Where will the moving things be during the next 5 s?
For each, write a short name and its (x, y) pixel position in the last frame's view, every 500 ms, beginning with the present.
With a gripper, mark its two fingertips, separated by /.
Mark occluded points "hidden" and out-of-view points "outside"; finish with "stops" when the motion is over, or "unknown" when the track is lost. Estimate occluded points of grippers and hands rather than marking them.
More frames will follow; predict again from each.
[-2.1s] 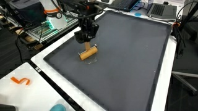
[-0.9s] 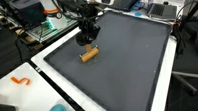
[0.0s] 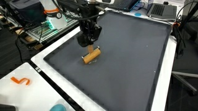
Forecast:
wooden roller: (92, 55) (93, 56) (98, 58) (102, 59) (106, 60) (109, 52) (109, 41) (110, 34) (111, 34) (111, 36) (111, 39)
gripper: (91, 45)/(86, 41) (93, 45)/(88, 41) (98, 46)/(92, 43) (104, 51)/(98, 48) (106, 49)/(100, 46) (110, 37)/(102, 35) (111, 21)/(103, 20) (115, 15)/(106, 14) (117, 15)/(109, 14) (120, 19)/(112, 18) (119, 23)/(111, 21)

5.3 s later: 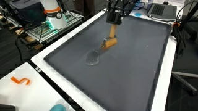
wooden roller: (110, 40) (109, 43) (108, 46) (105, 47) (103, 50) (101, 53) (98, 55) (94, 56) (91, 54) (88, 52) (86, 49)
gripper: (118, 25)/(111, 23) (118, 28)/(110, 25) (117, 30)/(109, 27) (114, 32)/(106, 29) (109, 35)/(102, 31) (104, 39)/(96, 35) (98, 43)/(90, 38) (89, 46)/(81, 41) (82, 45)/(75, 42) (78, 43)/(71, 40) (76, 40)/(69, 38)

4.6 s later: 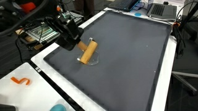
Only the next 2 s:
wooden roller: (87, 51) (86, 48) (86, 44) (87, 39) (87, 33)
gripper: (78, 42)/(70, 40) (76, 39)/(69, 37) (76, 35)/(69, 34) (79, 29)/(71, 28) (80, 19)/(72, 19)

